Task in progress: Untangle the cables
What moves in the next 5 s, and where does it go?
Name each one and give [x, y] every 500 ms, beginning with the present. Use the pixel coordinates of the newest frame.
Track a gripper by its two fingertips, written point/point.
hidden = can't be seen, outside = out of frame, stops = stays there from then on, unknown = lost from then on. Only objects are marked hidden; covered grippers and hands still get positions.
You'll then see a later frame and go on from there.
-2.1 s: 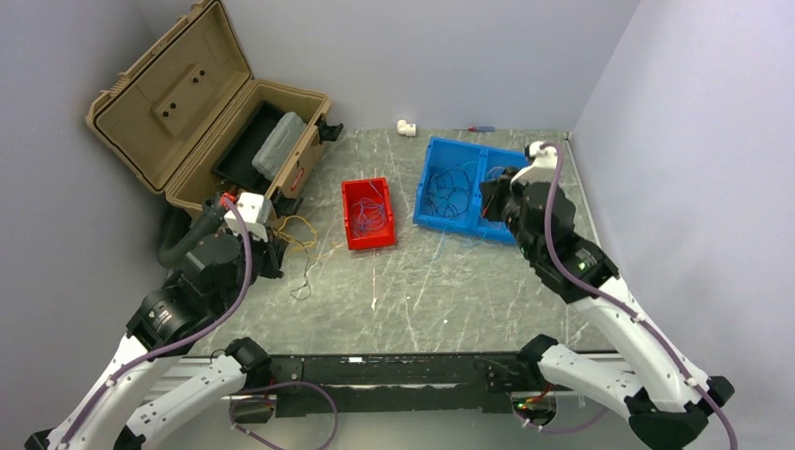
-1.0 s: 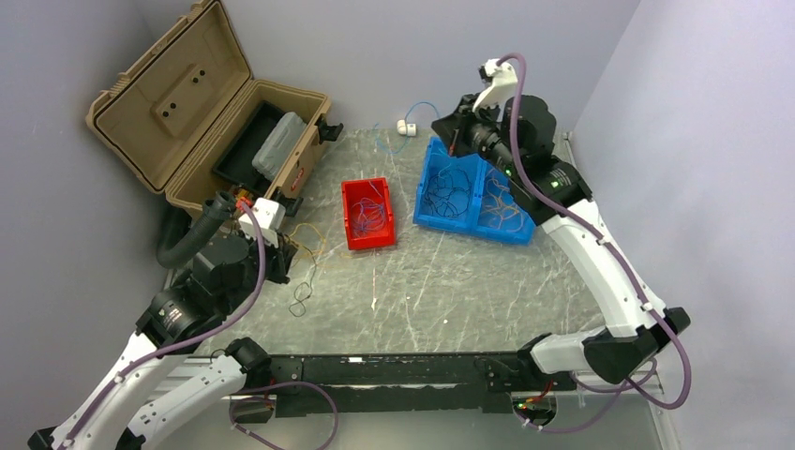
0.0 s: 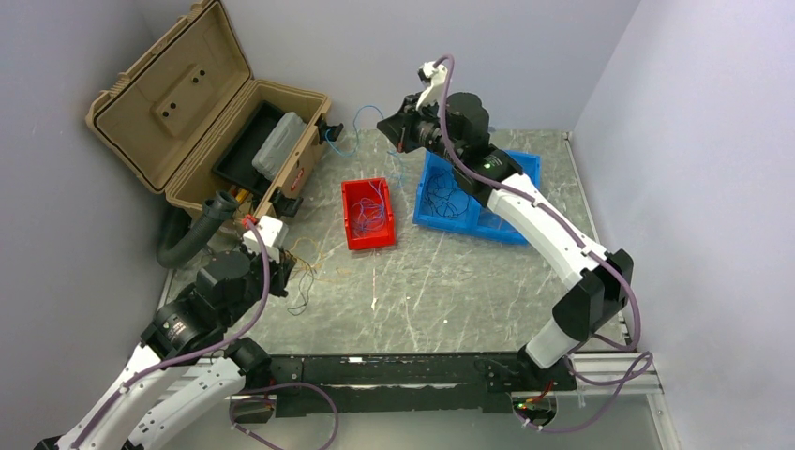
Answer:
blue cable: [365, 137] [362, 147] [336, 177] [367, 196] [369, 204] stops
black cable: [301, 287] [301, 287] [301, 287] [301, 287] [301, 287] [301, 287] [301, 287] [302, 287] [304, 288] [327, 286] [357, 282]
orange-yellow cable: [311, 260] [311, 260] [311, 260] [311, 260] [311, 260] [311, 260] [312, 262] [313, 265] [318, 268] [339, 264] [364, 256]
robot's left gripper: [295, 258]/[295, 258] [296, 259]/[296, 259] [296, 259]/[296, 259] [295, 259]/[295, 259] [295, 259]/[295, 259] [295, 259]/[295, 259] [296, 260]/[296, 260] [297, 260]/[297, 260] [299, 261]/[299, 261] [323, 261]/[323, 261] [355, 252]/[355, 252]
robot's right gripper: [379, 124]/[379, 124] [369, 137]/[369, 137] [341, 162]/[342, 162] [367, 189]/[367, 189] [383, 190]/[383, 190] [385, 197]/[385, 197] [368, 207]/[369, 207] [366, 208]/[367, 208] [362, 184]/[383, 183] [387, 210]/[413, 201] [405, 283]/[418, 264]

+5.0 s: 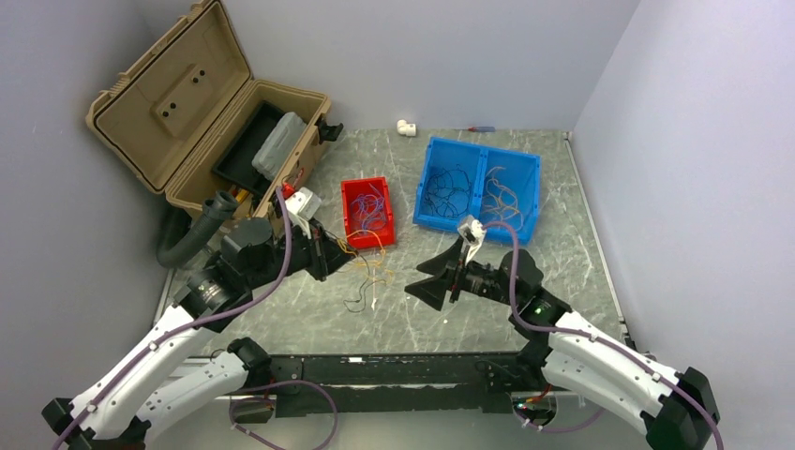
black cable: [359, 282] [366, 282] [372, 278] [392, 262] [421, 248] [434, 239] [443, 240] [483, 241] [547, 244] [537, 227] [507, 175]
orange-yellow cable: [366, 255] [373, 253] [377, 254] [376, 254] [363, 250] [344, 238] [329, 241] [287, 251] [227, 259] [250, 261] [278, 261]
robot's left gripper: [357, 251]/[357, 251] [367, 248]/[367, 248] [370, 249]/[370, 249] [354, 249]/[355, 250] [341, 250]/[341, 250] [305, 251]/[305, 251] [269, 245]/[269, 245] [230, 250]/[230, 250] [193, 265]/[193, 265] [234, 248]/[234, 248] [276, 243]/[276, 243]
robot's right gripper: [405, 287]/[416, 267] [386, 291]/[390, 268] [366, 275]/[366, 274] [403, 246]/[403, 246] [437, 231]/[438, 231] [489, 217]/[490, 217] [536, 220]/[536, 221] [562, 203]/[562, 203] [564, 202]/[564, 203] [549, 173]/[550, 173] [532, 114]/[532, 114]

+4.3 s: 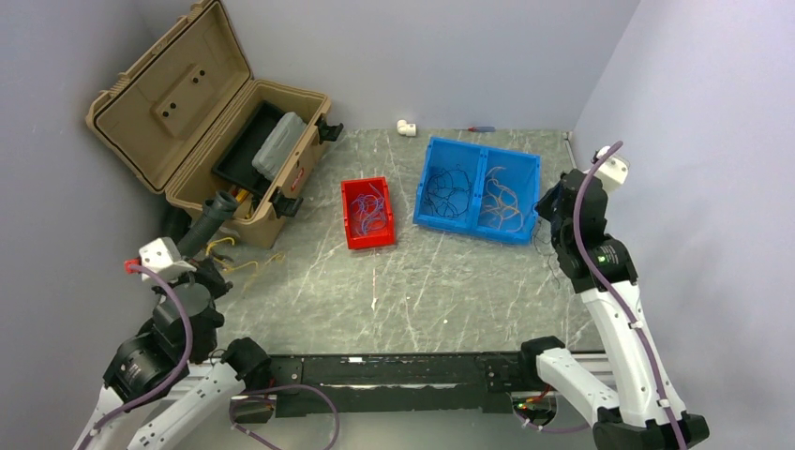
black cable: [547, 244] [517, 192] [487, 141] [466, 134] [447, 140] [438, 148] [448, 161] [454, 174] [453, 181] [448, 192] [447, 194]
orange-yellow cable: [241, 261] [269, 261] [297, 261] [305, 262] stops
robot's left gripper: [209, 256]/[209, 256] [267, 243]/[267, 243] [282, 244]/[282, 244] [286, 245]/[286, 245] stops
robot's right gripper: [552, 191]/[552, 191] [548, 130]/[549, 130] [506, 103]/[506, 104] [469, 107]/[469, 107] [456, 107]/[456, 107] [440, 117]/[441, 117] [459, 135]/[459, 135] [483, 140]/[483, 140] [485, 161]/[485, 161] [455, 173]/[456, 173] [445, 187]/[453, 189]

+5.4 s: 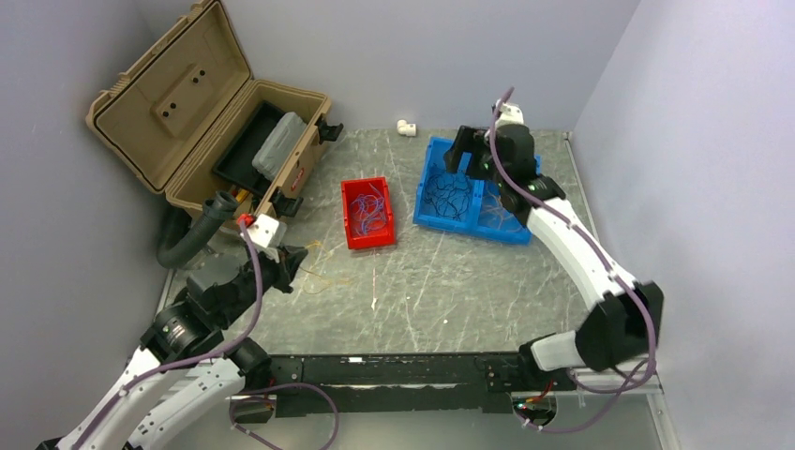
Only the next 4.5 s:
orange-yellow cable: [318, 269] [373, 283] [418, 310] [419, 305] [416, 296] [445, 258] [504, 184] [502, 195] [502, 200] [502, 201]
robot's left gripper: [307, 249]/[307, 249] [363, 260]/[363, 260] [419, 276]/[419, 276] [422, 274]/[422, 274] [410, 257]/[422, 277] [347, 233]/[378, 257] [290, 235]/[327, 255] [284, 242]/[322, 261] [291, 247]/[328, 265] [298, 263]/[336, 267]
robot's right gripper: [444, 156]/[477, 160] [414, 255]/[427, 229] [405, 290]/[409, 254] [411, 297]/[413, 273] [414, 273]/[414, 272] [448, 231]/[448, 231] [525, 159]/[526, 159] [507, 175]/[534, 185] [501, 186]/[530, 197] [493, 237]/[523, 246]

